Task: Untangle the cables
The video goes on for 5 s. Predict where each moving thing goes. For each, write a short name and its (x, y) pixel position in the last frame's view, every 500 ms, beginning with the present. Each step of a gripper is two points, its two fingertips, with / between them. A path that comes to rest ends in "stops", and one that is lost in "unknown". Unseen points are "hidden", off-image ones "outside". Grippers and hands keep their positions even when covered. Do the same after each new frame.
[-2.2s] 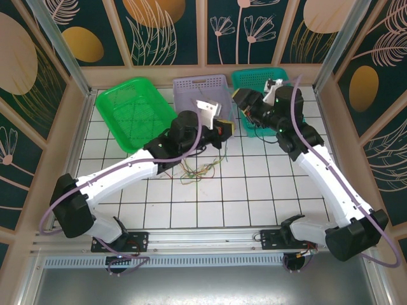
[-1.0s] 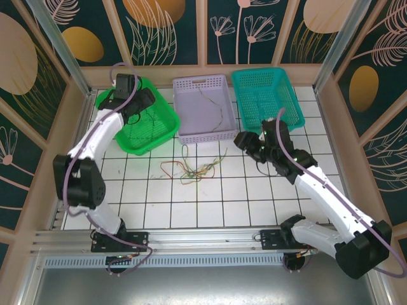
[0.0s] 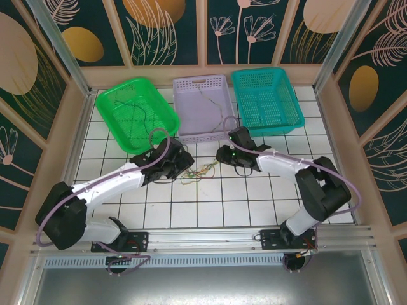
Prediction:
red cable: (185, 170) (186, 171) (190, 172) (203, 178) (213, 168) (200, 176) (207, 175) (215, 170) stops
yellow cable: (200, 171) (200, 172) (201, 174) (204, 179) (215, 167) (204, 174) (210, 171) (216, 167) (216, 167) (214, 167) (213, 168)
green cable: (196, 170) (196, 171) (198, 173) (202, 178) (212, 167) (201, 175) (205, 171) (210, 167) (211, 167) stops
robot's left gripper: (182, 168)/(190, 161) (182, 173)/(192, 166) (180, 175)/(192, 168) (191, 171)/(196, 168) (191, 160)/(192, 160) (171, 172)/(172, 172) (190, 161)/(190, 160) (196, 158)/(196, 157) (197, 160)/(197, 159) (187, 159)/(199, 150) (214, 150)/(229, 148)
robot's right gripper: (219, 156)/(224, 157) (216, 157)/(220, 158) (221, 156)/(221, 156) (227, 162)/(227, 162) (248, 157)/(248, 157) (266, 154)/(266, 154) (242, 173)/(246, 177) (241, 166)/(243, 174) (232, 170)/(233, 174) (232, 162)/(232, 162) (230, 162)/(230, 162)

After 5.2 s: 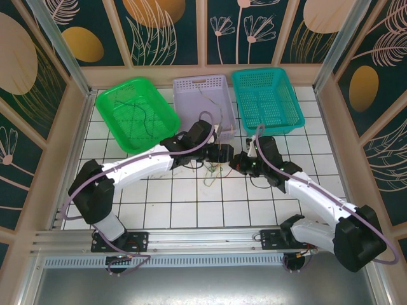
red cable: (213, 166) (230, 157) (250, 143) (262, 130) (254, 125) (241, 123) (232, 123) (230, 123) (229, 126) (224, 142) (213, 151)
yellow cable: (212, 168) (208, 171) (203, 174) (199, 178) (197, 180) stops
green cable: (211, 171) (206, 174) (199, 178) (193, 179) (190, 178) stops
robot's left gripper: (216, 152)/(231, 153) (222, 151)/(222, 151) (204, 156)/(205, 156) (192, 159)/(200, 159) (196, 133)/(212, 127) (210, 156)/(217, 142) (208, 150)/(210, 135) (204, 148)/(213, 140) (197, 137)/(197, 137) (181, 128)/(182, 128) (164, 117)/(165, 118)
robot's right gripper: (229, 162)/(229, 162) (231, 163)/(231, 163) (268, 137)/(268, 137) (286, 119)/(286, 119) (274, 116)/(274, 116) (253, 114)/(253, 114) (245, 114)/(245, 114) (242, 112)/(243, 112) (242, 118)/(242, 118) (241, 146)/(242, 146) (234, 171)/(234, 171)

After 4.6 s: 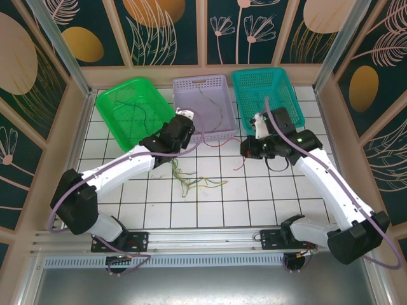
red cable: (223, 146) (211, 152) (218, 152) (224, 161) (230, 154) (231, 139) (230, 137) (225, 138) (216, 148) (209, 152) (214, 142)
robot's left gripper: (178, 126)/(178, 126) (163, 116)/(164, 117) (161, 113)/(170, 118) (179, 127)/(188, 123) (206, 150)/(211, 138) (218, 148)/(221, 130) (212, 154)/(213, 140) (198, 151)/(199, 149) (188, 148)/(188, 147) (184, 88)/(185, 88) (208, 81)/(208, 81)
robot's right gripper: (241, 151)/(241, 151) (232, 173)/(232, 173) (234, 155)/(234, 155) (240, 167)/(240, 167) (246, 154)/(246, 154) (242, 139)/(242, 139) (238, 136)/(238, 136) (238, 135)/(239, 135) (249, 144)/(249, 144) (217, 178)/(217, 178) (215, 176)/(215, 175)

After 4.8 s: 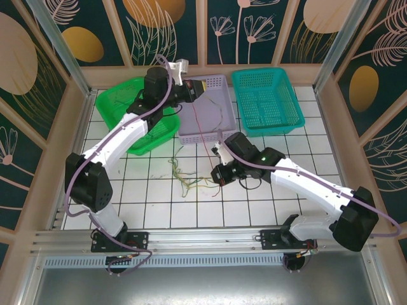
red cable: (206, 149) (226, 133) (256, 99) (276, 69) (266, 84) (256, 104) stops
yellow cable: (196, 181) (196, 181) (196, 181) (196, 181) (196, 181) (196, 181) (196, 181) (196, 181) (201, 179) (208, 178) (212, 177)
green cable: (188, 177) (188, 177) (188, 177) (188, 177) (188, 177) (188, 177) (188, 177) (188, 177) (193, 176) (205, 174) (210, 172)
robot's left gripper: (203, 83)/(204, 83) (202, 69)/(208, 71) (180, 85)/(196, 79) (181, 113)/(192, 105) (185, 133)/(195, 125) (173, 156)/(183, 147) (169, 183)/(176, 175) (176, 177)/(180, 173) (182, 179)/(182, 179) (199, 165)/(199, 164) (204, 164)/(204, 163)
robot's right gripper: (213, 178)/(213, 178) (230, 158)/(230, 158) (280, 93)/(280, 94) (292, 61)/(293, 61) (281, 90)/(282, 91) (279, 93)/(286, 99) (222, 175)/(228, 177) (216, 177)/(220, 182) (214, 176)/(219, 181) (215, 160)/(223, 164) (214, 170)/(224, 168)

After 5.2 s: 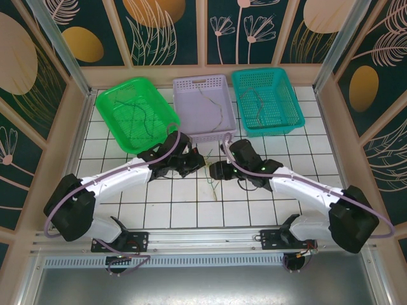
yellow cable: (212, 177) (212, 180) (232, 178) (250, 174) (259, 173) (255, 164) (249, 153) (243, 145) (239, 144) (237, 142) (231, 143)
green cable: (211, 171) (208, 169) (211, 167) (215, 167) (195, 170) (200, 171) stops
robot's left gripper: (205, 164)/(205, 164) (199, 162)/(200, 162) (180, 167)/(180, 166) (173, 169)/(173, 168) (163, 171)/(164, 171) (177, 170)/(184, 166) (198, 152)/(205, 148) (226, 153)/(233, 151) (230, 155)/(237, 154) (232, 151)/(232, 151) (211, 147)/(212, 146)
robot's right gripper: (211, 170)/(220, 168) (217, 169)/(218, 169) (237, 169)/(237, 169) (260, 166)/(260, 166) (275, 164)/(275, 164) (269, 154)/(269, 154) (259, 143)/(259, 143) (252, 131)/(252, 131) (248, 131)/(248, 131) (248, 131)/(248, 131) (260, 132)/(260, 132)

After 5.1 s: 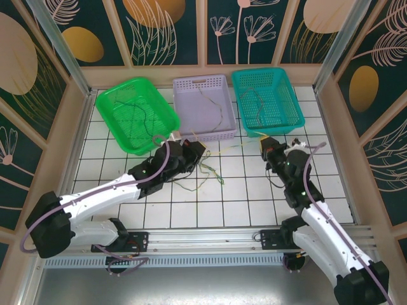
yellow cable: (230, 144) (235, 140) (238, 121) (234, 122) (228, 126) (227, 125) stops
robot's left gripper: (204, 146)/(204, 146) (206, 148)/(206, 144) (191, 126)/(193, 113) (225, 119)/(228, 108) (225, 122)/(227, 111) (218, 125)/(219, 115) (224, 118)/(224, 117) (222, 82)/(223, 81) (203, 81)/(211, 75) (205, 95)/(208, 82) (218, 102)/(222, 89)
robot's right gripper: (262, 137)/(262, 137) (265, 133)/(265, 133) (270, 109)/(270, 109) (250, 107)/(250, 107) (244, 109)/(244, 109) (243, 109)/(243, 109) (240, 110)/(240, 110) (231, 116)/(231, 116) (232, 123)/(233, 123) (238, 114)/(238, 114) (226, 117)/(226, 117)

